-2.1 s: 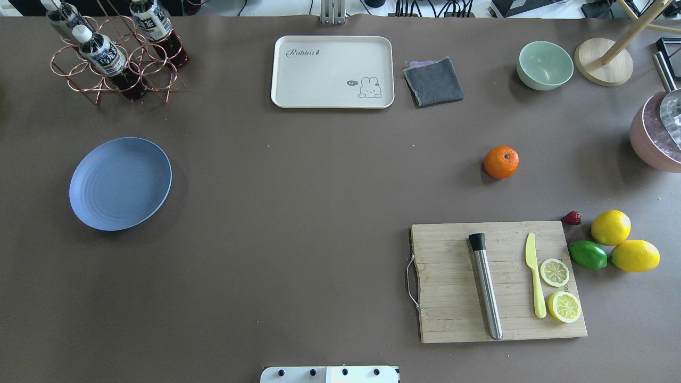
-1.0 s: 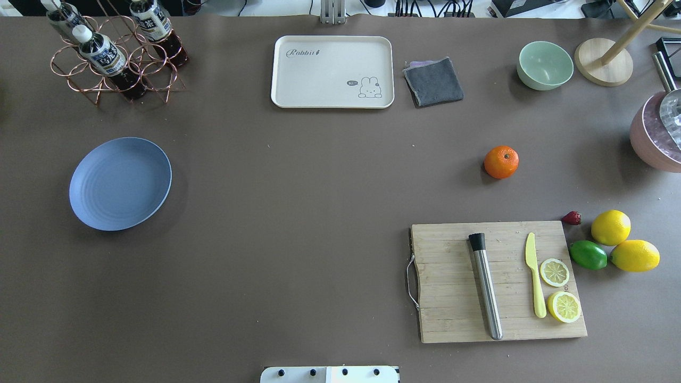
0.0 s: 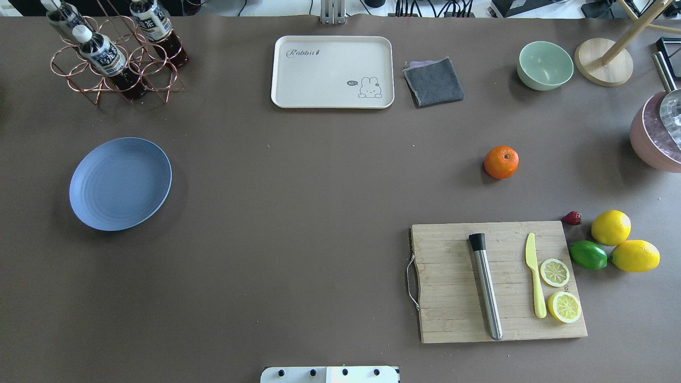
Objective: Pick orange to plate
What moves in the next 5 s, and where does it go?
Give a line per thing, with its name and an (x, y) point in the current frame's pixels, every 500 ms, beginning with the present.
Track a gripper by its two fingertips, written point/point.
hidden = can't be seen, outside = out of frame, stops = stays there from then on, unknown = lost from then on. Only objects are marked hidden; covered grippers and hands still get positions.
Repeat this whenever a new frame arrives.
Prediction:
blue plate: (120, 184) (120, 184) (120, 184) (121, 185) (125, 190) (140, 184) (186, 171) (262, 161) (327, 197) (342, 205) (337, 196)
robot's left gripper: outside (18, 164)/(50, 163) (60, 180)/(91, 180) (71, 186)/(98, 187) (87, 193)/(92, 193) (94, 185)/(97, 185) (129, 162)/(131, 161) (212, 161)/(214, 160) (281, 207)/(283, 206) (300, 221)/(302, 221) (283, 194)/(286, 193)
robot's right gripper: outside outside outside outside outside outside (657, 106)/outside (588, 104)/(627, 103) (518, 117)/(557, 117) (491, 134)/(530, 134) (488, 141)/(526, 141)

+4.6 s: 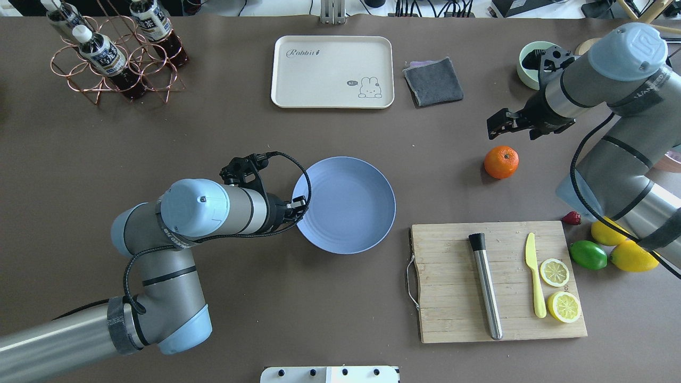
blue plate: (344, 205) (335, 193) (330, 185) stops
orange: (501, 162) (501, 162) (501, 162) (501, 162) (499, 161) (452, 165) (394, 171) (348, 177) (334, 183) stops
robot's left gripper: (297, 214)/(299, 213) (280, 193)/(285, 191) (262, 185)/(291, 173) (257, 184)/(291, 170) (254, 180)/(288, 166) (208, 145)/(245, 142) (126, 125)/(166, 126) (45, 128)/(86, 129) (25, 132)/(68, 135) (27, 133)/(69, 136) (29, 136)/(70, 139)
robot's right gripper: (490, 135)/(528, 135) (487, 143)/(525, 143) (482, 152)/(520, 150) (483, 159)/(520, 156) (484, 160)/(515, 157) (449, 147)/(479, 146) (375, 157)/(406, 156) (328, 175)/(360, 173) (319, 179)/(350, 177) (318, 182)/(348, 180) (315, 160)/(354, 160)

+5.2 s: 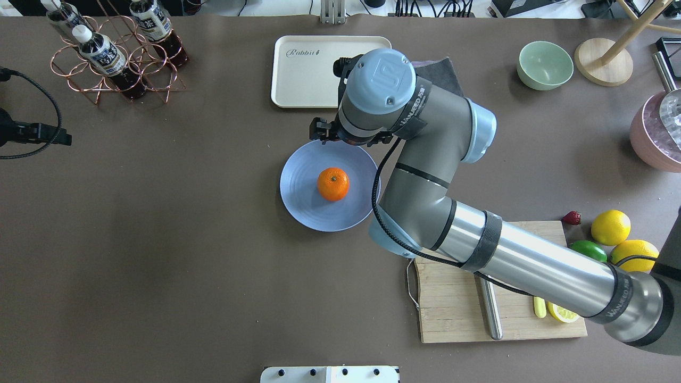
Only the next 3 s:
robot's left gripper: (27, 138)/(68, 140) outside outside outside outside outside outside
robot's right gripper: (324, 142)/(366, 144) (435, 122)/(480, 119) (600, 127)/(644, 119) outside outside stops

